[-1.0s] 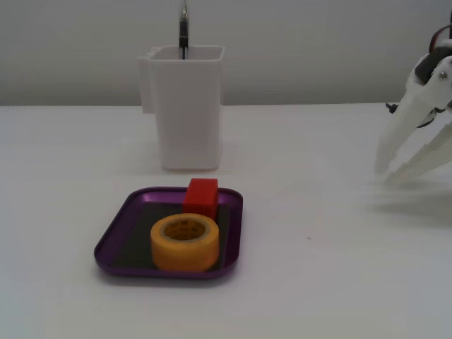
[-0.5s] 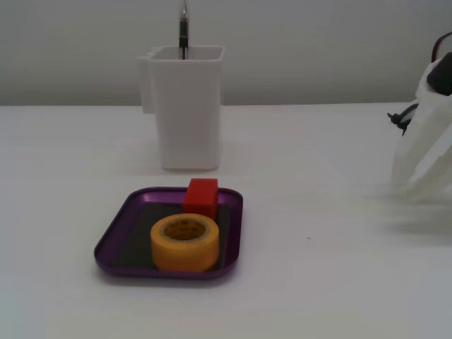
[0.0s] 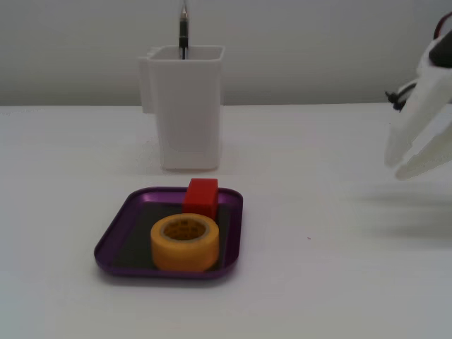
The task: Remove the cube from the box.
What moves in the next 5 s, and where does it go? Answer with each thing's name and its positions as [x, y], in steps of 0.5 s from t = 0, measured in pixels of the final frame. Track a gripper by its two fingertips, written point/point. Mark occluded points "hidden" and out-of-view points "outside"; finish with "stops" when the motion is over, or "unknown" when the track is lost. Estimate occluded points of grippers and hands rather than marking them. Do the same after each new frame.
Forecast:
red cube: [201, 201] [201, 201] [201, 201] [201, 201] [195, 201] [191, 201] [192, 201] [196, 201] [221, 130] [272, 63] [322, 155]
white robot gripper: [390, 165]/[399, 177] [376, 84]/[391, 103] [289, 114]/[338, 132] [215, 177]/[279, 188] [182, 196]/[245, 207] [169, 196]/[231, 208] [160, 203]/[222, 214] [168, 210]/[216, 218] [197, 143]/[239, 150] [247, 76]/[289, 82] [297, 164]/[340, 168]

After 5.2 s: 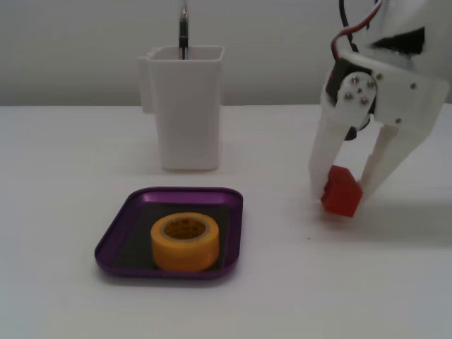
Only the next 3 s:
red cube: [342, 191] [336, 198] [331, 204] [323, 204] stops
white robot gripper: [317, 199]/[360, 203] [313, 193]/[357, 202] [309, 187]/[353, 201] [334, 118]/[372, 144] [360, 145]/[394, 173] [377, 177]/[396, 194] [386, 184]/[395, 194]

